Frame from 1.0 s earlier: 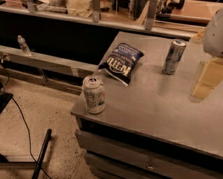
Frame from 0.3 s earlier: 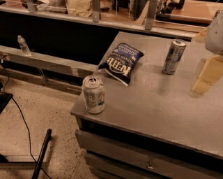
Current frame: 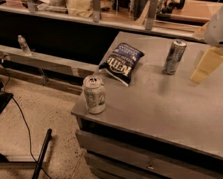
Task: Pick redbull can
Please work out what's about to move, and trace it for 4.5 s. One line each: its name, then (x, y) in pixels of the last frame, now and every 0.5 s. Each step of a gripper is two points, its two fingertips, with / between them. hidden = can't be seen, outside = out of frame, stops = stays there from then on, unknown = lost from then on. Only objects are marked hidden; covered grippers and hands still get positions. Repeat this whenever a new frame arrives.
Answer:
robot gripper with yellow fingers: (192, 84)/(193, 37) (191, 70)/(196, 30) (187, 63)/(197, 27) (178, 60)/(193, 30) (172, 61)/(188, 34) (169, 62)/(183, 39) (168, 60)/(177, 45) (168, 58)/(173, 49) (168, 56)/(171, 49) (167, 55)/(170, 48)

